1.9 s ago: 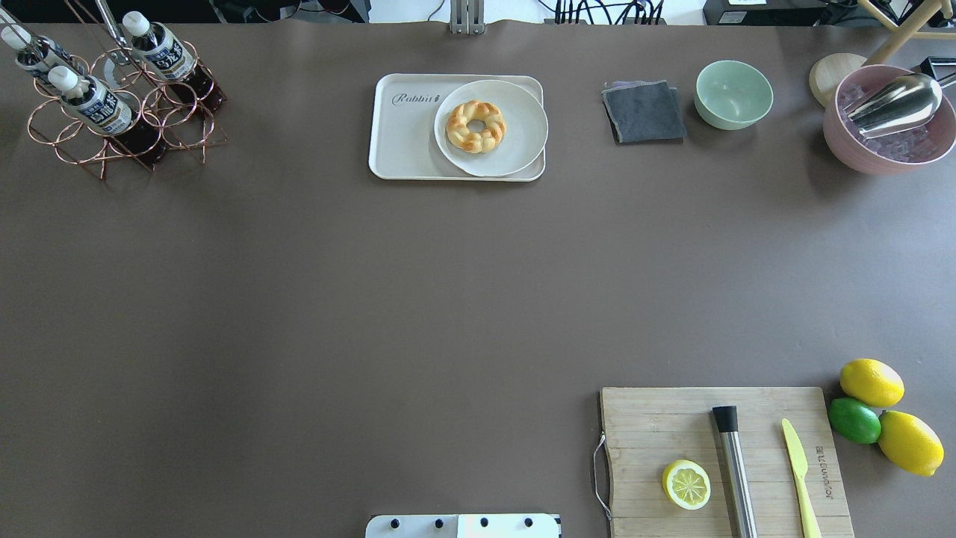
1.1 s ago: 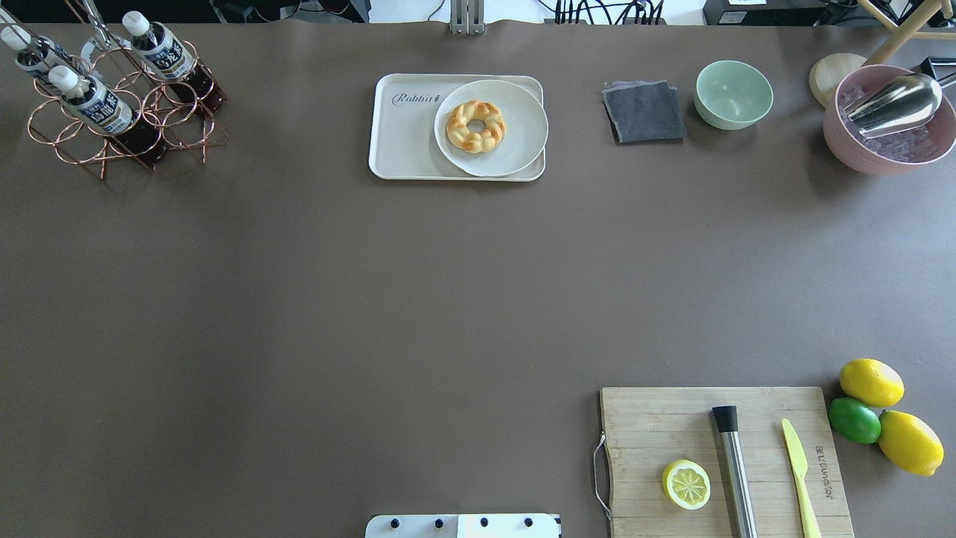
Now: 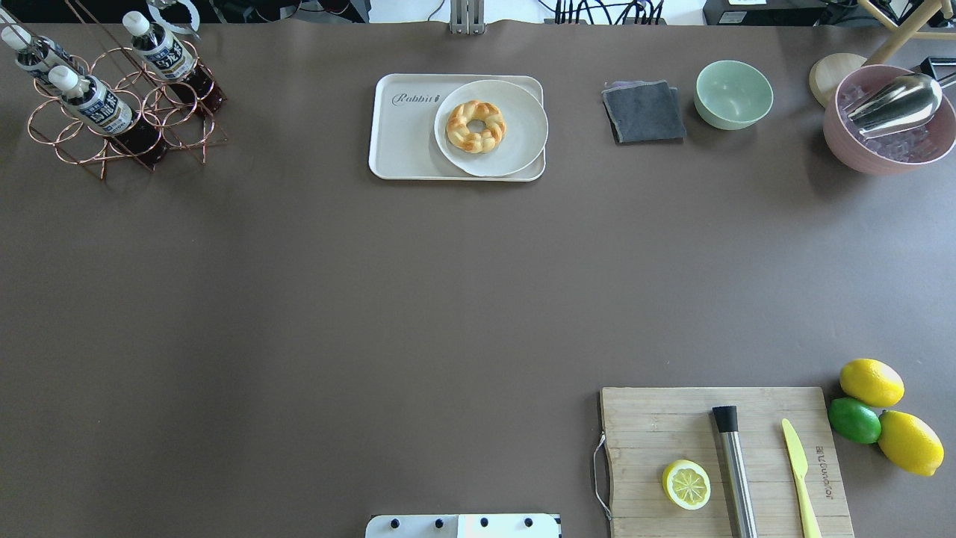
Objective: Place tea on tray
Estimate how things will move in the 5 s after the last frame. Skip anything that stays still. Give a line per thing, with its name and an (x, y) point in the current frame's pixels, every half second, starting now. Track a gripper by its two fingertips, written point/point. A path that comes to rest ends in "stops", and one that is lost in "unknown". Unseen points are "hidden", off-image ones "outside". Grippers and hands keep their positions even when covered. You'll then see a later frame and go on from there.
robot's left gripper: outside outside outside outside outside outside outside outside outside/(30, 93) (5, 81)/(65, 82) (37, 85)/(91, 88)

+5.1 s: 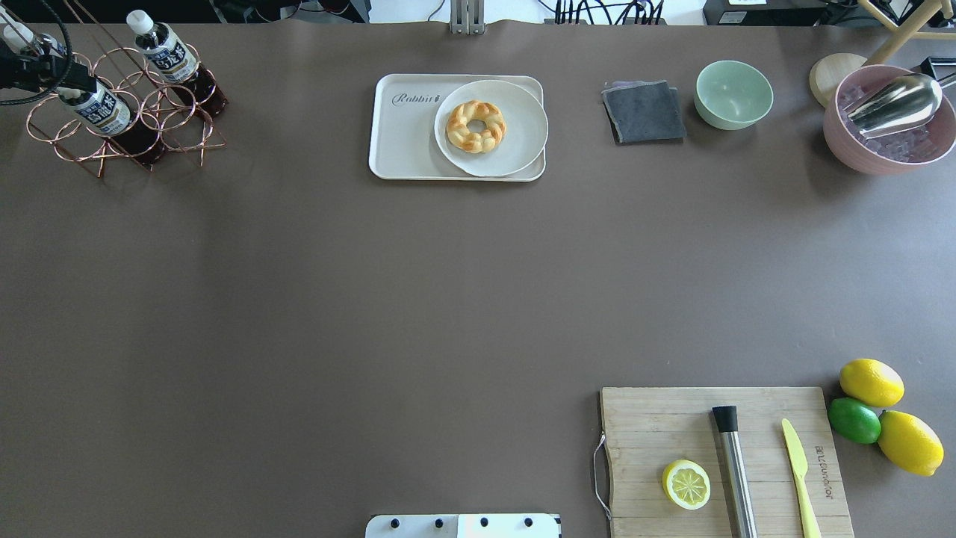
tea bottle with white cap: (109, 118) (111, 114) (105, 103) (59, 68) (162, 136) (266, 195) (370, 243) (447, 278) hidden hidden hidden
robot's left gripper: (40, 86)/(92, 88) (63, 82)/(86, 83) (37, 47)/(59, 47) outside (50, 81)/(76, 81) (247, 171)/(274, 168) (376, 242)/(402, 238) (424, 270)/(450, 265) (427, 289)/(453, 286) (420, 296)/(459, 291) (402, 292)/(472, 284)

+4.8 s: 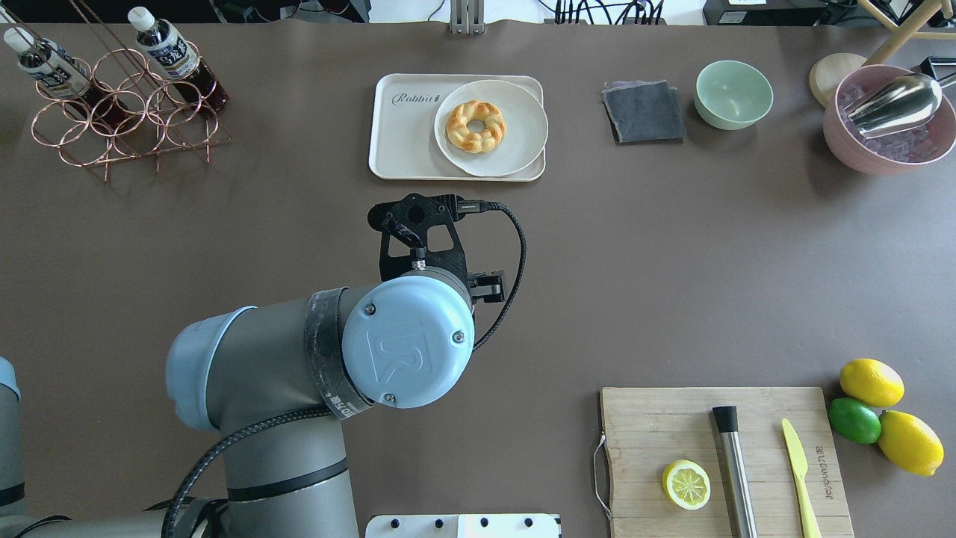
robot's left gripper: (409, 295)/(471, 288) (350, 255)/(422, 253) (224, 188)/(297, 197) (127, 139)/(194, 154) (65, 133)/(126, 151) (55, 142)/(115, 161) (55, 143)/(114, 161) (27, 142)/(85, 160) outside outside outside
robot's right gripper: outside (861, 150)/(910, 142) (621, 162)/(681, 159) (450, 258)/(519, 256) (403, 288)/(475, 285) (409, 286)/(472, 283) (425, 281)/(451, 280) (380, 190)/(407, 190) (356, 84)/(381, 86) (367, 53)/(390, 55) (369, 52)/(392, 54)

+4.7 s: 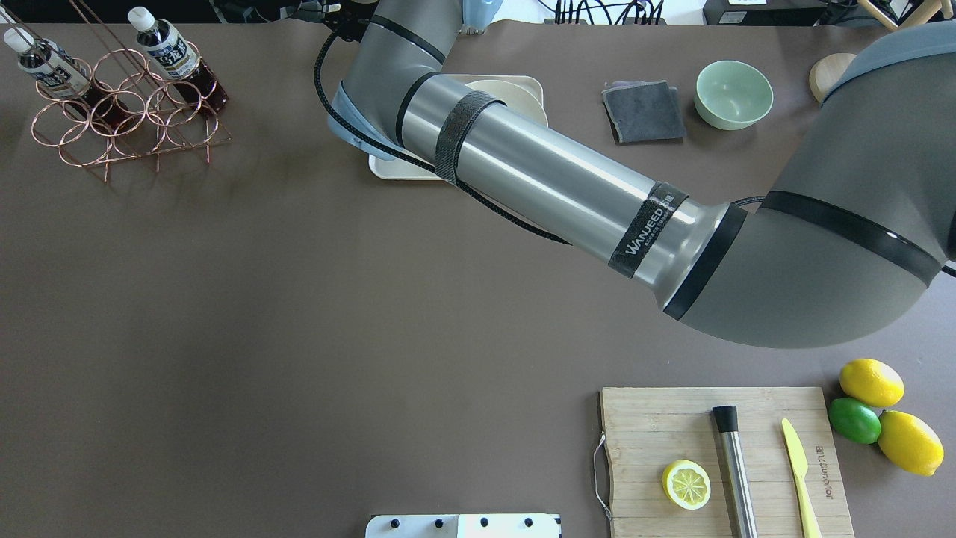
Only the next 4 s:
robot's right gripper: (369, 53)/(392, 55) (368, 52)/(392, 55) (338, 46)/(395, 52) (379, 64)/(446, 68) (564, 106)/(628, 99) (831, 126)/(888, 107) outside outside outside

